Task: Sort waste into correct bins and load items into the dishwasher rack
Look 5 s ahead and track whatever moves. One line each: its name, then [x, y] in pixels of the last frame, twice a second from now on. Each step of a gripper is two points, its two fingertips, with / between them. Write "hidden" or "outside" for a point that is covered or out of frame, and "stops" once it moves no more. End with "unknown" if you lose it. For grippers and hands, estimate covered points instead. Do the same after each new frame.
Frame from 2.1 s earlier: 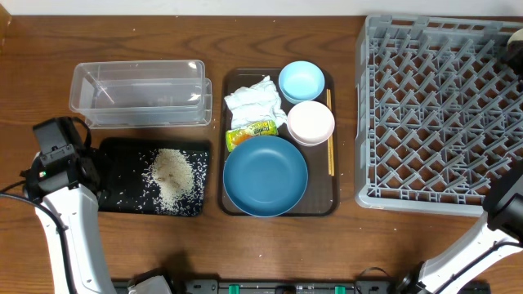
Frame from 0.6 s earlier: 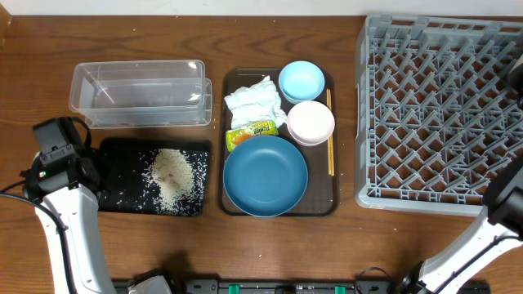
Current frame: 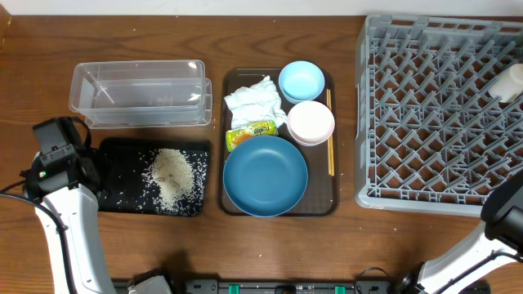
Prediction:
pink bowl: [311, 123] [311, 123] [311, 123] [311, 123] [311, 123] [311, 124] [312, 129] hidden [475, 100] [493, 104] [507, 111]
robot's right gripper: outside [465, 20]/[472, 25] [307, 60]/[337, 62] [282, 105]/[309, 102] [285, 121]/[304, 121] [286, 126]/[301, 127] [291, 126]/[291, 126] [357, 77]/[357, 77] [470, 80]/[470, 80] [498, 91]/[498, 91] [516, 118]/[514, 122]

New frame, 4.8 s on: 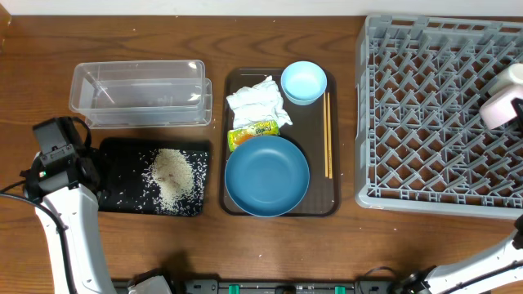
pink bowl: [503, 107] [513, 117] [512, 121] [510, 126] [506, 130] [503, 134] stops
light blue bowl: [304, 82] [304, 82] [304, 82] [304, 82] [304, 82] [304, 82] [304, 82] [304, 82] [305, 83] [319, 72] [429, 78]
robot's right gripper: [516, 103]/[516, 103] outside outside outside [521, 133]/[521, 133] [509, 95]/[509, 95] [349, 63]/[375, 68] [285, 73]/[307, 68] [280, 100]/[291, 94] [293, 91]/[293, 91] [439, 51]/[439, 51]

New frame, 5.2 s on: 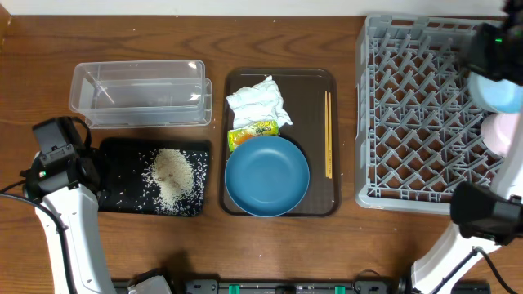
light blue bowl: [496, 87] [481, 54] [466, 47] [449, 61] [452, 58] [459, 63] [461, 77] [468, 82] stops
robot's right gripper: [481, 67]/[481, 67] [473, 38]/[473, 38] [458, 39]/[458, 39] [450, 51]/[450, 51] [448, 48]/[448, 48] [467, 56]/[467, 56] [489, 60]/[487, 78] [497, 44]/[506, 71] [480, 69]/[480, 69] [494, 69]/[494, 69] [479, 89]/[479, 89]

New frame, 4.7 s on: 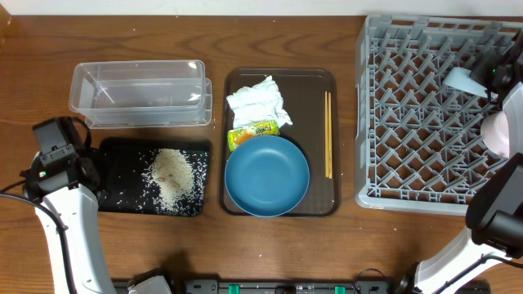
light blue bowl: [470, 82] [470, 82] [470, 82] [467, 83] [467, 83] [466, 84] [462, 88] stops
robot's right gripper: [490, 73]/[490, 73] [480, 81]/[480, 81] [499, 41]/[499, 41] [481, 73]/[481, 73] [514, 42]/[514, 42] [475, 70]/[475, 70] [481, 75]/[481, 75] [425, 19]/[442, 30] [298, 99]/[338, 100] [299, 122]/[323, 123] [307, 119]/[329, 121]

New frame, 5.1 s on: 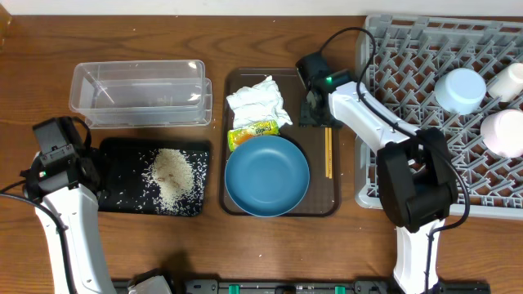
wooden chopstick: [326, 135] [325, 135] [317, 135] [345, 90] [362, 91] [373, 105] [375, 108] [376, 111] stops
wooden chopstick: [330, 136] [331, 136] [331, 136] [331, 136] [331, 136] [331, 136] [331, 136] [331, 136] [332, 137] [324, 137] [350, 102]
robot's right gripper: [307, 119]/[328, 121] [305, 121]/[326, 123] [314, 120]/[315, 120] [334, 83]/[334, 83] [407, 44]/[407, 44] [369, 68]/[388, 70] [331, 87]/[349, 87] [311, 106]/[335, 106] [312, 124]/[333, 124] [315, 123]/[320, 123] [328, 102]/[328, 102]

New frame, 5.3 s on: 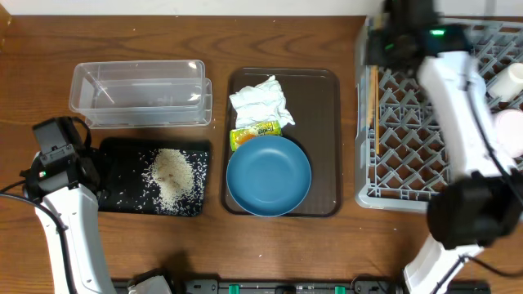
wooden chopstick: [372, 75] [374, 91] [376, 100] stops
dark blue plate: [269, 176] [269, 176] [269, 176] [269, 176] [269, 176] [269, 176] [270, 175] [273, 172] [263, 161] [317, 112] [372, 64]
robot's right gripper: [380, 48]/[380, 48] [377, 70]/[388, 72] [339, 71]/[358, 73] [276, 93]/[306, 86] [223, 140]/[253, 125] [219, 192]/[244, 172] [240, 207]/[250, 197] [248, 210]/[253, 205] [230, 184]/[230, 184] [304, 67]/[304, 67] [388, 27]/[388, 27]

